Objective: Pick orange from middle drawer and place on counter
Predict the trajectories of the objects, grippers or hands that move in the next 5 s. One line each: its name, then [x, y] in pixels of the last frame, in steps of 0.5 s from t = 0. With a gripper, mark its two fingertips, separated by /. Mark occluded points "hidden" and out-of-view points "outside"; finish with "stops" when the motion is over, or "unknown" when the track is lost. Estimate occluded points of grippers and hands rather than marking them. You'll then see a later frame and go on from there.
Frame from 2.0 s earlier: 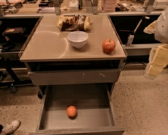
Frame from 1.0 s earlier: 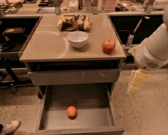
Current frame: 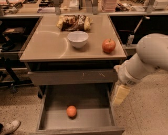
robot gripper with yellow fingers: [115, 105]/[114, 67] [104, 110]/[104, 75] [99, 111]/[100, 78] [92, 114]/[94, 84] [88, 116]/[90, 87] [84, 118]/[88, 89] [79, 118]/[84, 92] [75, 120]/[81, 95] [73, 123]/[80, 98] [69, 123]/[75, 98] [67, 124]/[73, 99]

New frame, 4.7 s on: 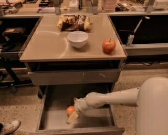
orange: [72, 111] [72, 111] [72, 111] [71, 112] [71, 112] [70, 113] [66, 113] [61, 110] [56, 106] [53, 102] [51, 100]
robot gripper with yellow fingers: [67, 123]/[74, 99] [66, 124]/[73, 100] [65, 124]/[72, 100] [65, 121]/[69, 103] [65, 118]/[67, 107] [64, 118]/[66, 107] [60, 119]/[63, 108] [54, 116]/[58, 104] [48, 111]/[53, 98] [44, 107]/[50, 94] [43, 105]/[48, 92]

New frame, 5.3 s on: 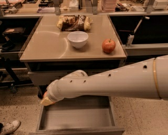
orange: [50, 98] [46, 83] [44, 72] [43, 64] [44, 57] [45, 45] [44, 38] [42, 40] [41, 41] [40, 43] [40, 43]
robot gripper with yellow fingers: [41, 103]/[47, 90] [35, 90]/[43, 75] [33, 79]/[40, 64] [32, 71]/[40, 57] [34, 64]/[41, 50] [36, 51]/[42, 38] [35, 44]/[41, 32] [34, 45]/[40, 33] [33, 46]/[39, 35] [32, 47]/[38, 36] [31, 47]/[37, 36]

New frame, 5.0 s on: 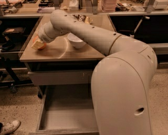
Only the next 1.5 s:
orange: [40, 43] [40, 43] [41, 42] [41, 40]
robot gripper with yellow fingers: [31, 47]/[37, 36] [31, 47]/[37, 36] [32, 51]/[39, 32] [33, 55]/[41, 28]

